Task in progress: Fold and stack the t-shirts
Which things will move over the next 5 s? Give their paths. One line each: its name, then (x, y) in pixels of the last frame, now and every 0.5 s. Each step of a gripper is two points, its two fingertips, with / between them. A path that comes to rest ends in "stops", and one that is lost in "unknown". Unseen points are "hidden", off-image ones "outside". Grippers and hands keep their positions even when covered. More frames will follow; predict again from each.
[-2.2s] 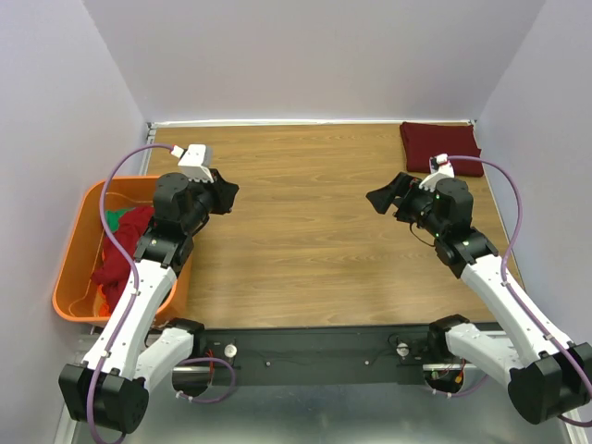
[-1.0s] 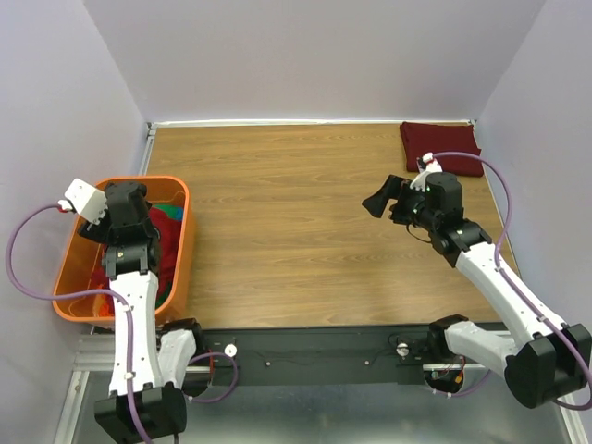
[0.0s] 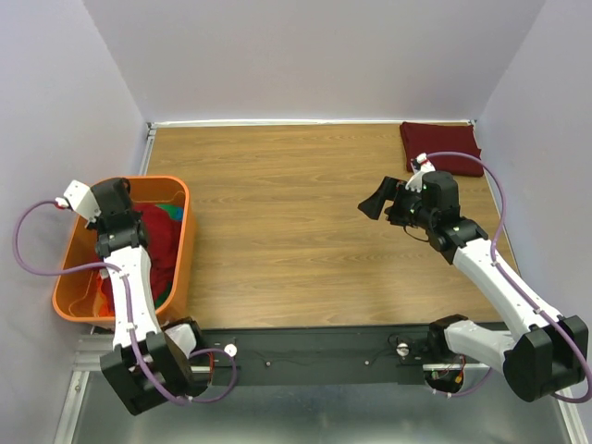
red t-shirt: (141, 253) (162, 213) (183, 174) (233, 179) (290, 221) (292, 220) (292, 220) (293, 220) (300, 216) (330, 206) (345, 208)
robot's left gripper: (121, 219)/(121, 219) (95, 130)/(95, 130) outside (221, 48)/(221, 48) (320, 164)/(321, 164) (279, 152)/(290, 148) (302, 224)/(310, 222) (317, 253)/(329, 254) (318, 252)/(318, 252) (276, 226)/(276, 226) (274, 205)/(280, 202)
robot's right gripper: (361, 205)/(384, 210) (359, 199)/(381, 203) (358, 186)/(381, 190) (359, 187)/(380, 193) (362, 201)/(385, 207) (344, 218)/(367, 222) (345, 192)/(369, 197) (344, 182)/(367, 186) (352, 180)/(353, 180) (394, 155)/(394, 155) (404, 167)/(404, 167)

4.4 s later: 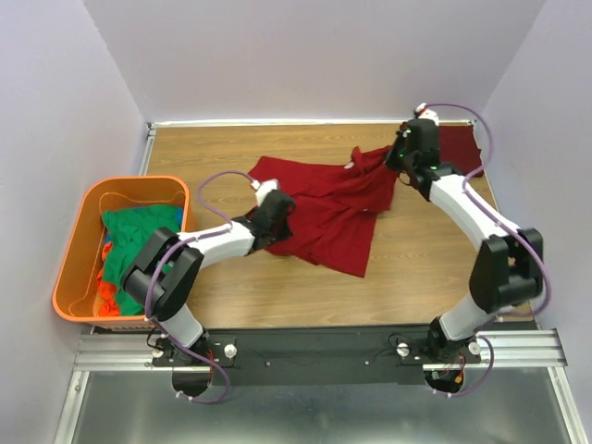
red t-shirt: (327, 205) (342, 207) (353, 209) (348, 209) (339, 208) (340, 209) (340, 209) (340, 208) (336, 206) (327, 205) (327, 205)
robot's left gripper: (287, 231)/(287, 231) (275, 205)/(276, 205) (281, 209)/(292, 206) (269, 200)/(269, 200) (235, 163)/(235, 163) (299, 211)/(304, 212) (343, 262)/(351, 265) (344, 273)/(352, 276) (309, 258)/(309, 258) (263, 221)/(263, 221) (263, 221)/(263, 221)
robot's right gripper: (386, 156)/(386, 156) (404, 165)/(404, 165) (404, 167)/(404, 167) (405, 166)/(405, 166) (393, 174)/(396, 175) (400, 184)/(421, 196) (407, 186)/(429, 199) (408, 185)/(430, 198) (400, 196)/(422, 208) (352, 231)/(372, 233) (331, 269)/(349, 263)

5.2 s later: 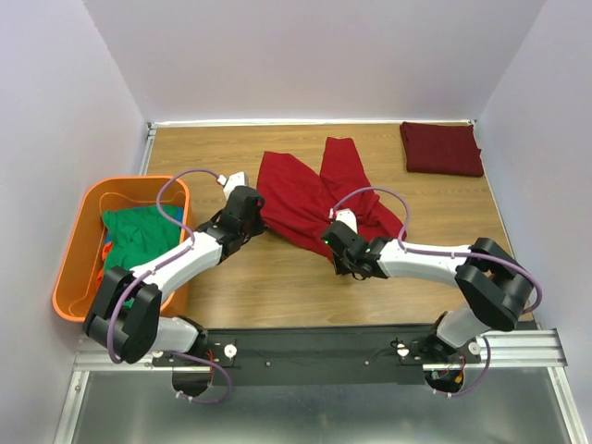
red t-shirt: (327, 205) (319, 195) (331, 163) (319, 166) (310, 183) (313, 113) (316, 146) (313, 192) stops
robot's left gripper: (262, 220)/(262, 220) (245, 200)/(245, 200) (208, 124)/(208, 124) (161, 89)/(161, 89) (226, 43)/(226, 43) outside (226, 185)/(226, 185) (219, 213)/(221, 212) (220, 217)/(221, 216) (223, 225)/(225, 223) (223, 241)/(226, 239)
robot's right gripper: (337, 264)/(343, 262) (383, 192)/(383, 192) (447, 131)/(447, 131) (515, 98)/(515, 98) (401, 52)/(401, 52) (458, 15)/(458, 15) (405, 213)/(405, 213) (392, 220)/(408, 232) (392, 235)/(407, 247) (392, 243)/(405, 255) (398, 251)/(410, 261)

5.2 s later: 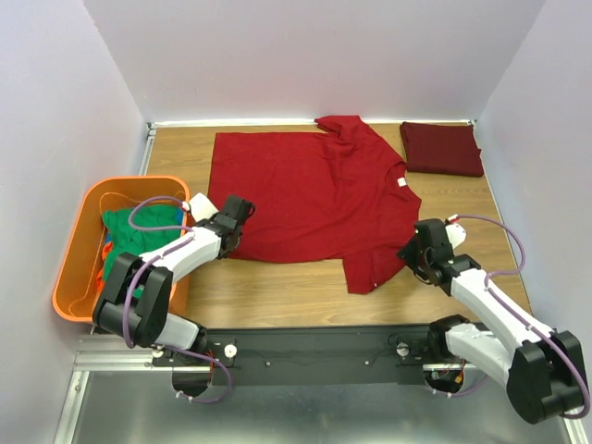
red t-shirt: (311, 196) (311, 196) (317, 197) (323, 200) stops
robot's left gripper: (223, 241)/(225, 238) (223, 236)/(225, 234) (230, 235)/(232, 233) (231, 243)/(233, 242) (238, 251)/(242, 247) (245, 260)/(246, 259) (240, 260)/(246, 255) (241, 260)/(247, 254) (241, 256)/(248, 250) (241, 257)/(245, 254) (240, 252)/(240, 252)
robot's right gripper: (401, 252)/(414, 263) (405, 254)/(405, 255) (435, 243)/(435, 243) (442, 244)/(442, 244) (435, 245)/(435, 245) (433, 244)/(433, 244) (432, 245)/(432, 245) (431, 245)/(431, 245) stops

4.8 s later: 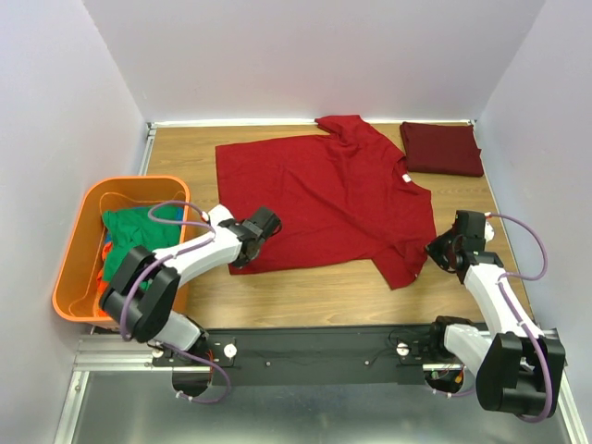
red t-shirt: (324, 200) (323, 200) (319, 201) (319, 200) (316, 199) (314, 188) (313, 182) (319, 148) (341, 152) (315, 149) (344, 104)
robot's left gripper: (240, 256)/(240, 256) (235, 249)/(235, 249) (228, 250)/(228, 250) (230, 252)/(230, 252) (225, 236)/(225, 236) (219, 224)/(219, 224) (213, 210)/(213, 210) (167, 131)/(167, 131) (106, 76)/(106, 76) (159, 37)/(159, 37) (176, 37)/(176, 37)
robot's right gripper: (427, 248)/(427, 248) (425, 247)/(425, 247) (426, 230)/(426, 230) (440, 219)/(440, 219) (420, 205)/(420, 205) (414, 176)/(414, 176) (418, 164)/(418, 164) (473, 101)/(473, 101) outside (503, 45)/(503, 45) (518, 28)/(518, 28)

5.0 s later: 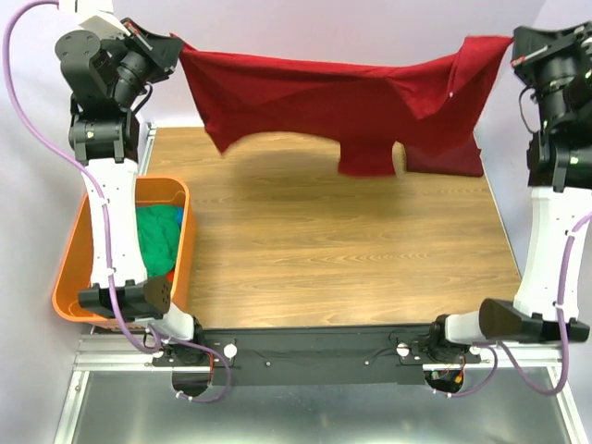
red t-shirt: (344, 104) (322, 157) (305, 191) (296, 209) (296, 209) (296, 209) (295, 194) (314, 155) (345, 149) (355, 152) (360, 155)
robot's left gripper: (176, 37)/(176, 37) (209, 142)/(209, 142) (206, 156)/(206, 156) (206, 155)/(206, 155) (207, 154)/(207, 154) (207, 154)/(207, 154) (205, 144)/(205, 144) (176, 93)/(176, 93) (180, 70)/(180, 70) (179, 39)/(179, 39) (176, 97)/(176, 97)
robot's right gripper: (518, 28)/(518, 28) (446, 155)/(446, 155) (406, 242)/(415, 254) (390, 249)/(400, 259) (376, 258)/(385, 267) (367, 258)/(373, 266) (376, 230)/(376, 230) (465, 115)/(465, 115) (507, 58)/(507, 58) (516, 41)/(516, 41) (527, 73)/(527, 73)

